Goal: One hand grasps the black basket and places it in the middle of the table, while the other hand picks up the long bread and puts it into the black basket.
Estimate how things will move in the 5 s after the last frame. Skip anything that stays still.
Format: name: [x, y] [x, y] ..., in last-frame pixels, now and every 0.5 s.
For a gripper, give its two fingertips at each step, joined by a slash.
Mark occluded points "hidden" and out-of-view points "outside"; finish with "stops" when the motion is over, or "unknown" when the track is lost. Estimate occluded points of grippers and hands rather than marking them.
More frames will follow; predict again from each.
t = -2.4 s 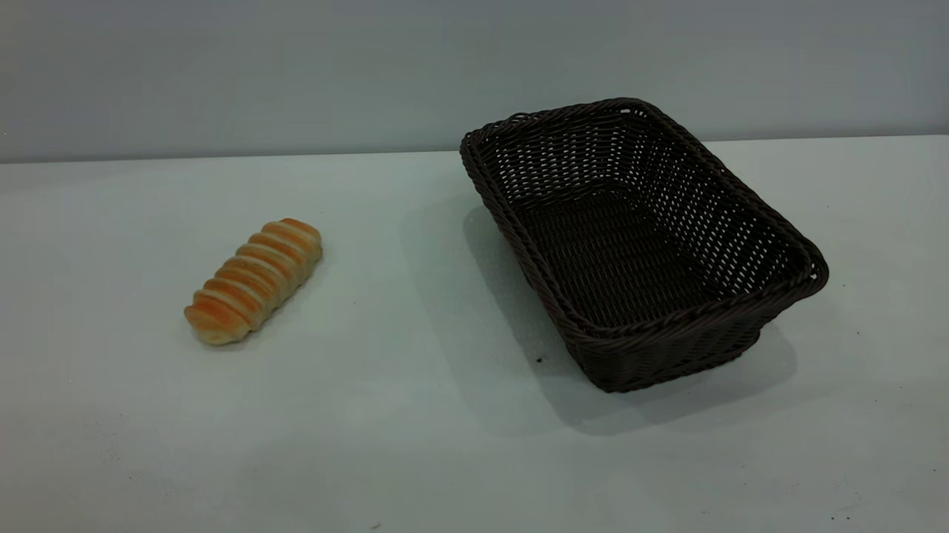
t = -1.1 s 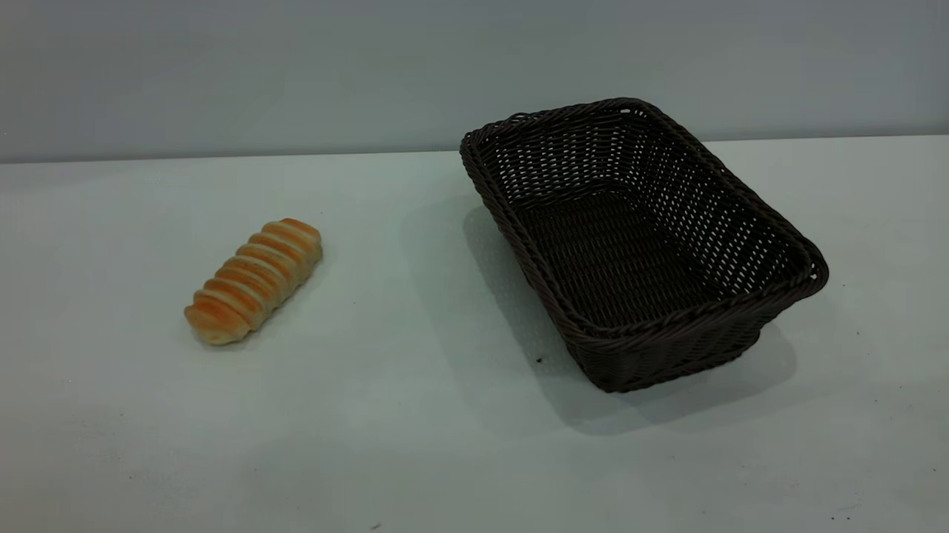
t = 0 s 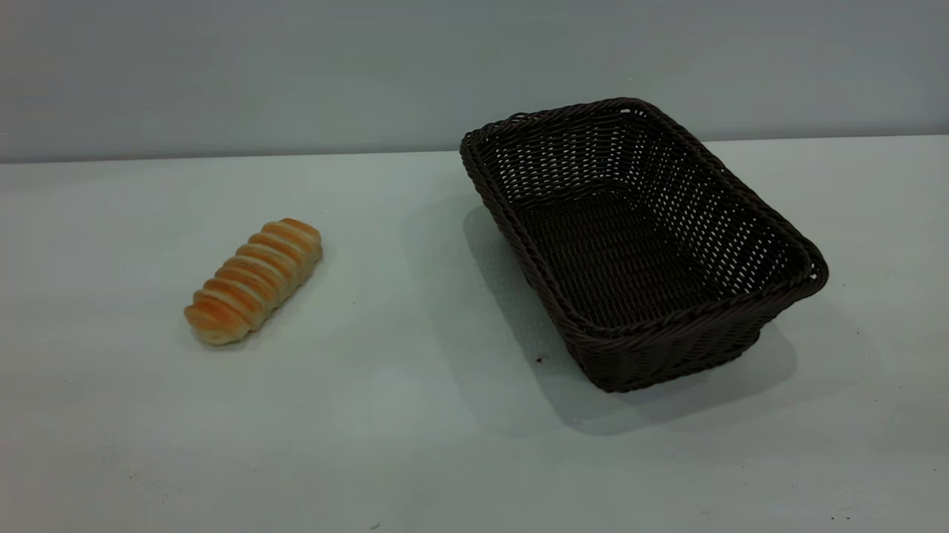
black wicker basket: [638, 244] [638, 244] [638, 244] [638, 244] [638, 244] [638, 244] [626, 244] [604, 243] [526, 245] [450, 302] [426, 336]
robot's right gripper: outside outside [719, 243]/[772, 240] [675, 285]/[735, 308] [671, 290]/[725, 322] [684, 309]/[734, 349] [689, 292]/[733, 336] [707, 325]/[740, 364] [701, 266]/[711, 272] [596, 285]/[606, 287] [599, 295]/[616, 297]

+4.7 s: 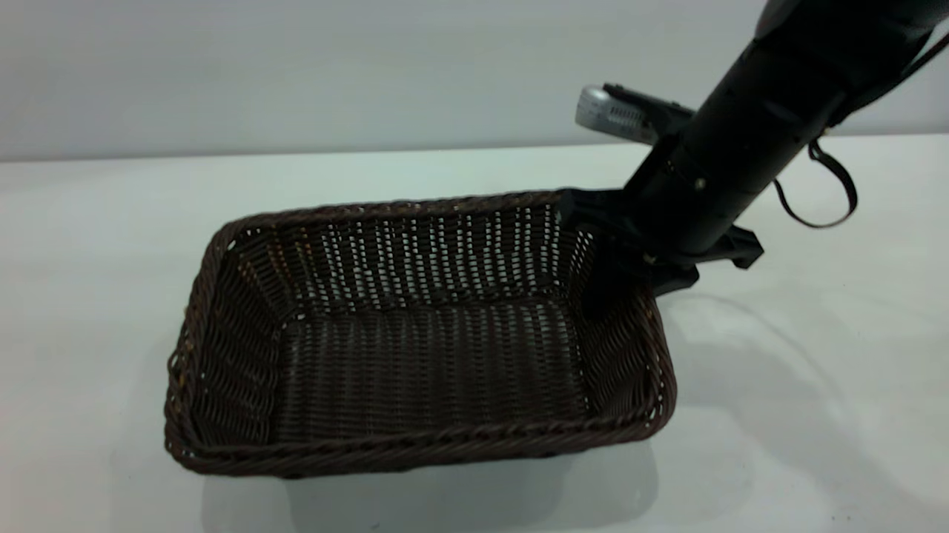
long striped bread: hidden [254, 281] [254, 281] [254, 281] [254, 281] [254, 281] [251, 282] [229, 271] [193, 192] [306, 188] [396, 274]
robot's left gripper: outside outside outside outside outside/[16, 152] [153, 183]/[210, 188] [259, 234]/[302, 237] [241, 254]/[255, 256] [205, 122]/[210, 123] [335, 142]/[340, 143] [428, 214]/[437, 217]
robot's right gripper: [592, 304]/[601, 305] [607, 297]/[649, 302] [612, 236]/[674, 248] [786, 153]/[853, 135] outside outside outside outside outside stops

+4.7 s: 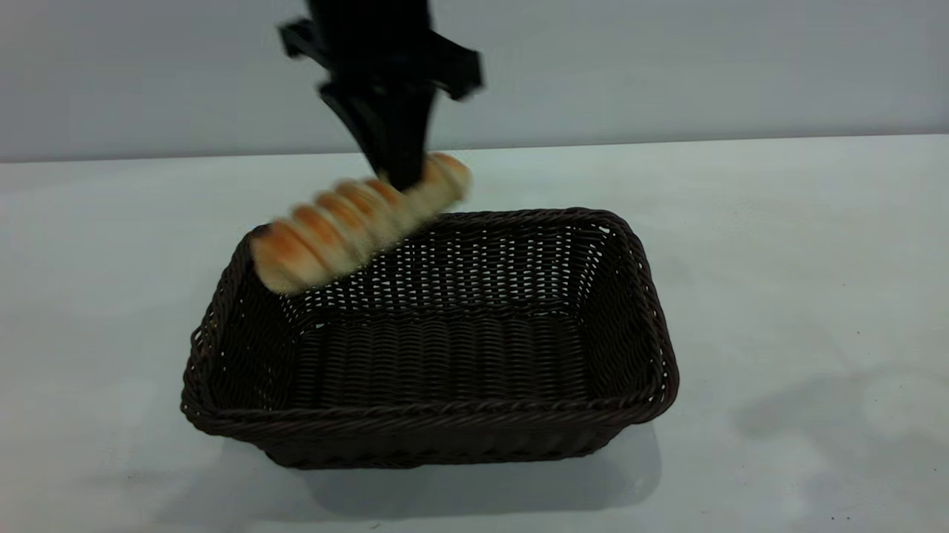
long striped bread: [360, 222] [416, 304] [449, 352] stops
robot's left gripper: [399, 177]/[404, 178] [421, 211]/[444, 220] outside/[390, 16] outside outside outside outside outside outside outside outside

